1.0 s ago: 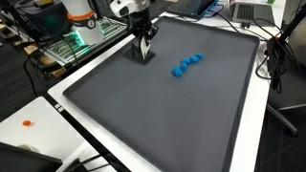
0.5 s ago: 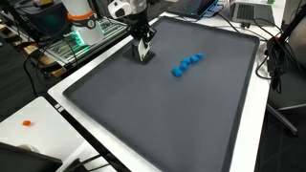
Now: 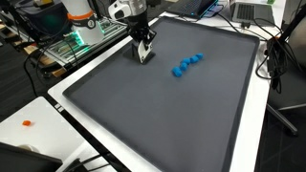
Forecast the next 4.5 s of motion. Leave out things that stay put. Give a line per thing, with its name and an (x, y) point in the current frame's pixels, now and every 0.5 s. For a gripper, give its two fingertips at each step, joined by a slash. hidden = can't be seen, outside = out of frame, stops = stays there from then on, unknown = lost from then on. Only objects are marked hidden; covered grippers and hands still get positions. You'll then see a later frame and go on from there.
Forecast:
gripper: (146, 49)/(147, 49) (147, 51)/(148, 51) (147, 52)/(148, 53) (147, 52)/(148, 53) (146, 52)/(149, 53) (142, 50)/(154, 52) (138, 43)/(155, 45) (135, 32)/(154, 34) (145, 12)/(167, 10) (159, 2)/outside

